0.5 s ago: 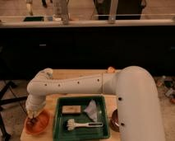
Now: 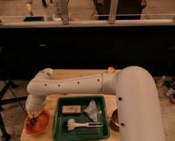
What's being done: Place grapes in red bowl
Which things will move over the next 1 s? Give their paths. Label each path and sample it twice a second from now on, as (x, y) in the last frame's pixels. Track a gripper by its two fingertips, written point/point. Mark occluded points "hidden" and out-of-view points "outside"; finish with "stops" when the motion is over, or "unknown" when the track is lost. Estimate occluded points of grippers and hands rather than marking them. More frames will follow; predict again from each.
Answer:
robot's right gripper: (33, 116)/(31, 117) (38, 115)/(25, 119) (43, 113)/(19, 120)

